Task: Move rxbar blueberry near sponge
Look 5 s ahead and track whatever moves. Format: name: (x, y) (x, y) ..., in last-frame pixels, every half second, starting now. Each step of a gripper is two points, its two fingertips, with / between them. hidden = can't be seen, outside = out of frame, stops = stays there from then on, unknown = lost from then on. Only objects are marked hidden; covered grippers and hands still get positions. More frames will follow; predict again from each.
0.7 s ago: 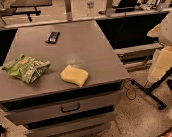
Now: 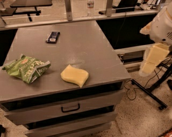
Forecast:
robot gripper: (142, 74)/(141, 32) (117, 56)/(118, 20) (98, 43)/(102, 14) (84, 36)/(91, 12) (72, 35)/(80, 14) (65, 38)/(73, 17) (59, 40)/(66, 21) (54, 43)/(60, 24) (52, 44)/(59, 26) (51, 43)/(55, 30) (50, 42)/(52, 35)

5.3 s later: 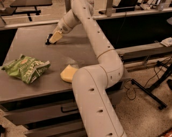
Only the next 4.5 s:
dark blue rxbar blueberry: (52, 39) (62, 36) (72, 34) (81, 36) (87, 42) (84, 54) (78, 61) (78, 62) (80, 67) (80, 67)
robot gripper: (51, 42)/(52, 38) (61, 35)/(61, 33) (72, 32)/(71, 30) (81, 33)/(79, 31) (88, 39)/(86, 36) (84, 51)/(82, 48) (78, 58)/(77, 55) (79, 60)/(78, 50) (85, 66)/(84, 37) (91, 65)/(91, 36)

